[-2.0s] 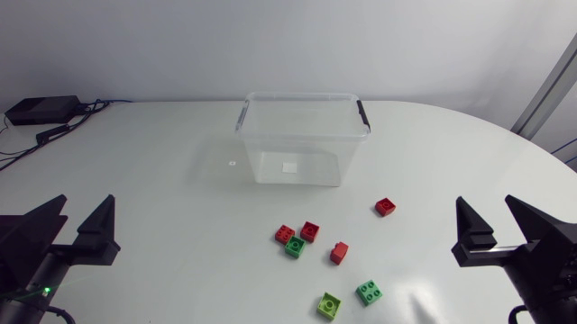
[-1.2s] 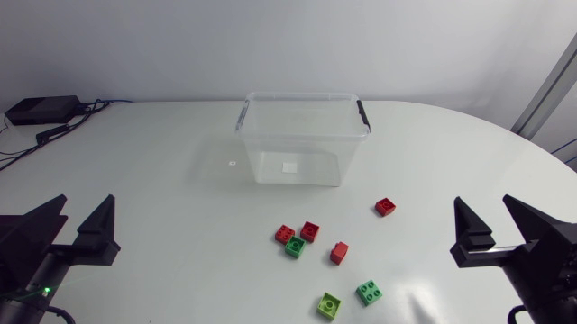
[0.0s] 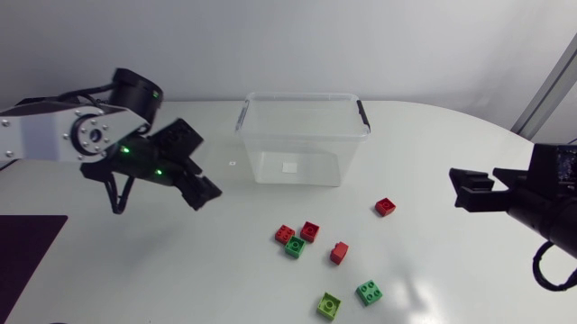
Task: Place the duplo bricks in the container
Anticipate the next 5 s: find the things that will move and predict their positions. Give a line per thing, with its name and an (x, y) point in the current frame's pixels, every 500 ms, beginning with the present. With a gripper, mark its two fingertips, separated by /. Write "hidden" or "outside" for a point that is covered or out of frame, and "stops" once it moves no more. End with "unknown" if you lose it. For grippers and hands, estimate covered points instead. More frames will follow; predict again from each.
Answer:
red duplo brick: (285, 235) (285, 235) (286, 234) (287, 233) (287, 233) (287, 232) (285, 214) (281, 185) (282, 146) (283, 157) (283, 161)
red duplo brick: (385, 207) (385, 207) (385, 207) (385, 207) (385, 207) hidden hidden hidden (384, 189) (359, 133) (336, 138)
robot's left gripper: (201, 178)/(221, 201) (260, 214)/(255, 251) (283, 217)/(274, 247) (273, 239)/(265, 253) (272, 245)/(266, 255) (285, 222)/(269, 249) (293, 227)/(282, 243) (275, 241)/(268, 251) (288, 117)/(285, 131) (290, 109)/(297, 131) (267, 103)/(284, 142)
robot's right gripper: (447, 172)/(493, 173) (412, 214)/(448, 216) (396, 221)/(427, 212) (385, 209)/(414, 200) (375, 212)/(401, 202) (373, 212)/(399, 202) (372, 213)/(398, 203) (375, 212)/(390, 205) (383, 191)/(394, 186) (362, 115)/(375, 110) (323, 117)/(339, 110)

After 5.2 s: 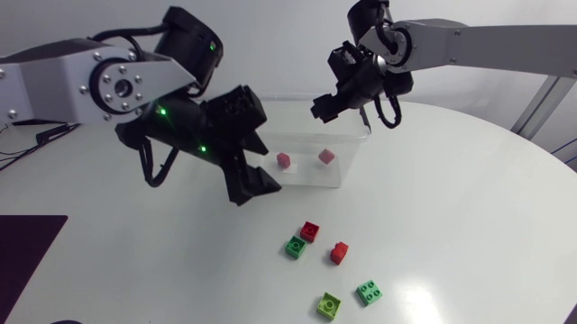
red duplo brick: (283, 160) (284, 161) hidden hidden (284, 161) (284, 161) (281, 162) (267, 165) (267, 166) hidden hidden
green duplo brick: (295, 247) (295, 247) (295, 247) (295, 247) hidden (280, 131) hidden (322, 156) (322, 156) hidden hidden
red duplo brick: (339, 253) (339, 253) (339, 253) (339, 253) (339, 253) (342, 248) (353, 211) (349, 128) (332, 155) (331, 162) (331, 161)
robot's left gripper: (267, 160)/(279, 200) (282, 234)/(296, 270) (283, 240)/(302, 272) (287, 239)/(300, 260) (277, 242)/(284, 254) (272, 116)/(282, 126) (287, 118)/(303, 133) (258, 88)/(287, 114) (263, 182)/(284, 216) (288, 223)/(308, 257) (296, 223)/(321, 250)
robot's right gripper: (320, 117)/(344, 106) (363, 151)/(397, 131) (361, 230)/(388, 205) (360, 248)/(385, 220) (340, 264)/(361, 234) (333, 270)/(346, 249) (353, 217)/(363, 206) (346, 134)/(358, 127) (328, 123)/(348, 112) (371, 156)/(407, 135) (389, 233)/(423, 206)

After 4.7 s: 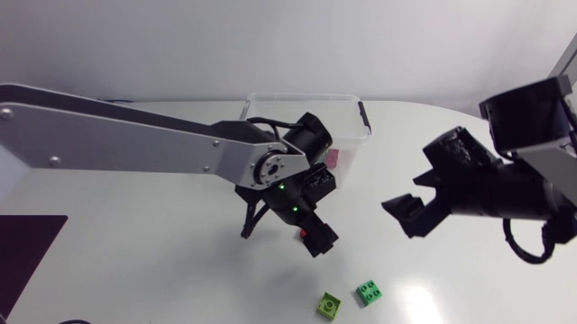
red duplo brick: (309, 231) (309, 231) (307, 231) hidden hidden (286, 162) (291, 164) (288, 164) stops
green duplo brick: (369, 293) (369, 293) (369, 293) (368, 291) (369, 259) (363, 189) (337, 126) (309, 144) (299, 165) stops
robot's left gripper: (300, 222)/(323, 253) (292, 224)/(317, 249) (300, 234)/(309, 242) (279, 156)/(290, 164) (277, 121)/(287, 126) (260, 103)/(287, 121) (242, 169)/(254, 211) (273, 251)/(259, 306) (306, 298)/outside outside outside
robot's right gripper: (381, 210)/(415, 185) (382, 240)/(413, 211) (369, 273)/(393, 242) (360, 308)/(378, 276) (372, 299)/(381, 286) (367, 198)/(377, 188) (336, 123)/(347, 117) (330, 123)/(355, 112) (380, 188)/(410, 168) (389, 206)/(418, 184) (393, 209)/(422, 185)

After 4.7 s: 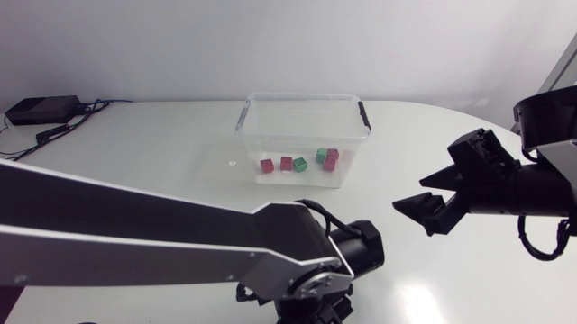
lime green duplo brick: hidden hidden (329, 306) (329, 306) (331, 300) (339, 234) (335, 189) (323, 183) (311, 176) (306, 174) (306, 174)
light blue duplo brick: hidden hidden (285, 274) (263, 166) (270, 113) (276, 123) (274, 142) (271, 148) (267, 154) stops
robot's left gripper: outside outside (293, 298)/(280, 313) (260, 153)/(259, 170) (268, 110)/(271, 123) (278, 98)/(285, 108) (250, 86)/(272, 109) (179, 34)/(216, 63) (101, 52)/(150, 80) (28, 77)/(97, 102) (23, 139)/(92, 154)
robot's right gripper: (391, 207)/(420, 185) (392, 215)/(421, 191) (348, 266)/(368, 231) (323, 313)/(340, 273) (324, 319)/(339, 283) (338, 257)/(346, 245) (340, 136)/(352, 128) (317, 129)/(340, 117) (380, 104)/(423, 89) (460, 126)/(520, 112) (477, 170)/(540, 161)

